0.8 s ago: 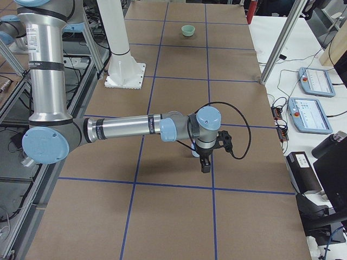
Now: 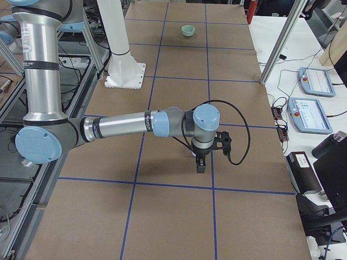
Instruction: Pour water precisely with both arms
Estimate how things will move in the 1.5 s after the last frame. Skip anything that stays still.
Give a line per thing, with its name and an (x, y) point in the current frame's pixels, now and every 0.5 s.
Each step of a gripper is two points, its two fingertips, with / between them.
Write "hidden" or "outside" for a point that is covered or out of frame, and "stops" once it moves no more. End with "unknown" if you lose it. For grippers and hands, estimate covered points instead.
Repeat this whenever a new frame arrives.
robot's right gripper: (198, 151)/(199, 170) (193, 153)/(194, 172) (193, 155)/(193, 174) (191, 156)/(191, 175)

